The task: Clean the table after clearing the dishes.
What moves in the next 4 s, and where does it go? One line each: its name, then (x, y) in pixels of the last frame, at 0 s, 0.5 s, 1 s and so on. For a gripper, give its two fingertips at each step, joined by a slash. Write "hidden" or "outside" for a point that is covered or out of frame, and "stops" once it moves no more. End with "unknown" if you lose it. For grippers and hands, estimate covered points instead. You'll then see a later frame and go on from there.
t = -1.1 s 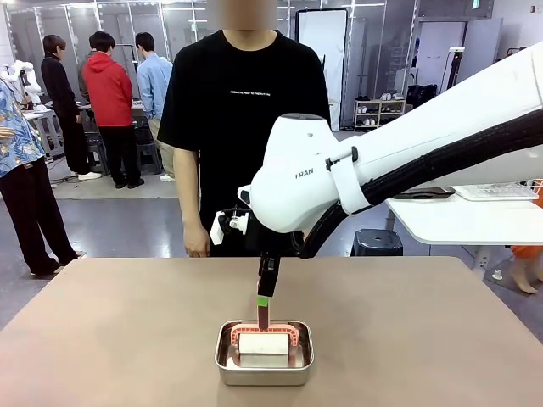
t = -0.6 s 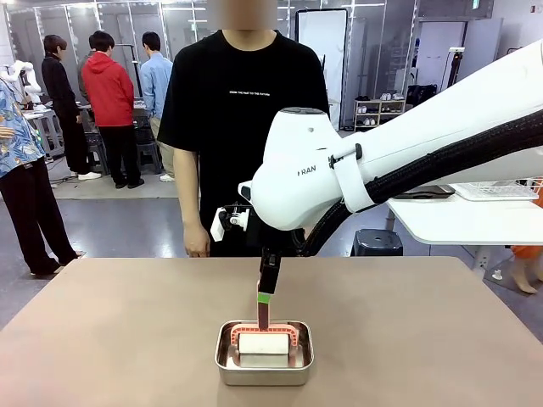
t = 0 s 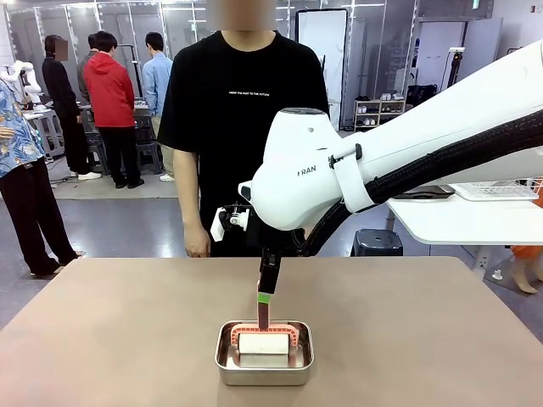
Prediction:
robot's right gripper: (266, 270)/(261, 300) (266, 270)/(261, 300) (264, 274)/(257, 300) (285, 215)/(270, 207) (408, 215)/(404, 181) (515, 243)/(518, 203) outside stops

